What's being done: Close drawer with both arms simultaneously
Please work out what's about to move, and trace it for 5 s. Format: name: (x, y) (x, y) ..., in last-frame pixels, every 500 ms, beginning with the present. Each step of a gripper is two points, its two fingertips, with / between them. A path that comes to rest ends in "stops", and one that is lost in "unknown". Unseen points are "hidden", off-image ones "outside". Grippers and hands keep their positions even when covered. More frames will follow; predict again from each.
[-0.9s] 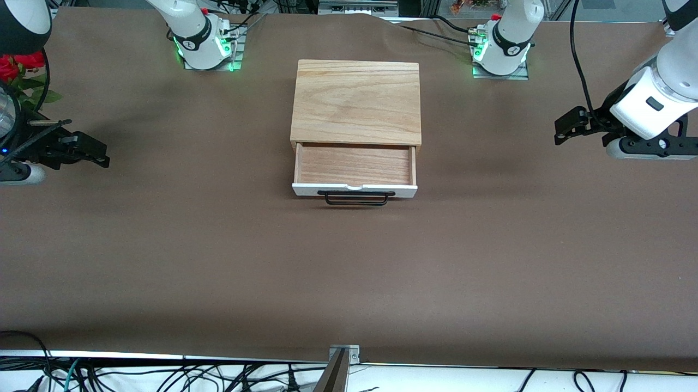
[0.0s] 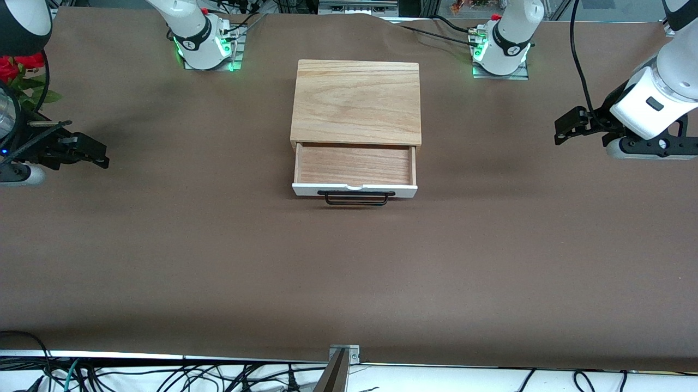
robot's left gripper: (557, 140)/(601, 141) (557, 140)/(601, 141) (557, 140)/(601, 141) (557, 140)/(601, 141) (557, 140)/(601, 141) (549, 140)/(592, 142) (467, 149)/(502, 158) (406, 188)/(436, 196) (378, 201)/(405, 208) (371, 194)/(399, 201) (372, 190)/(399, 198)
robot's right gripper: (61, 167)/(105, 165) (60, 167)/(105, 165) (59, 167)/(104, 165) (59, 167)/(104, 165) (60, 167)/(104, 165) (89, 181)/(132, 177) (170, 216)/(209, 206) (242, 229)/(275, 218) (278, 227)/(309, 217) (298, 221)/(328, 211) (303, 206)/(332, 198)

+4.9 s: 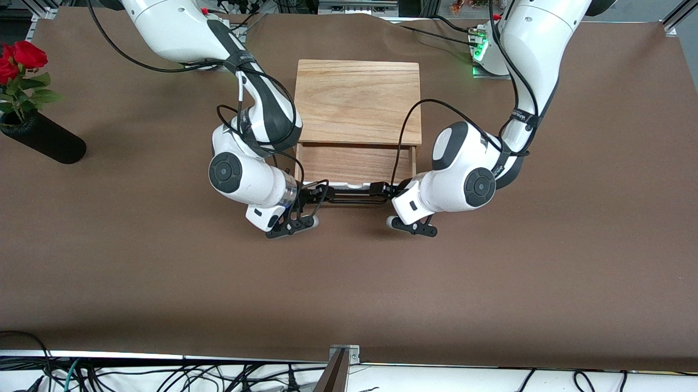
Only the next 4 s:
wooden drawer with white front: (354, 158) (355, 145) (356, 136) (356, 129) stops
robot's left gripper: (372, 192)/(399, 200) (374, 178)/(401, 186) (377, 163)/(404, 171) (381, 149)/(408, 158) (384, 148)/(411, 158) (424, 167)/(453, 174) (487, 183)/(523, 189) (550, 197)/(593, 199) (552, 162)/(597, 164)
robot's right gripper: (302, 209)/(331, 200) (304, 193)/(332, 184) (311, 175)/(338, 166) (313, 164)/(340, 153) (312, 160)/(339, 149) (290, 200)/(320, 189) (208, 234)/(244, 227) (121, 223)/(165, 221) (52, 185)/(99, 185)

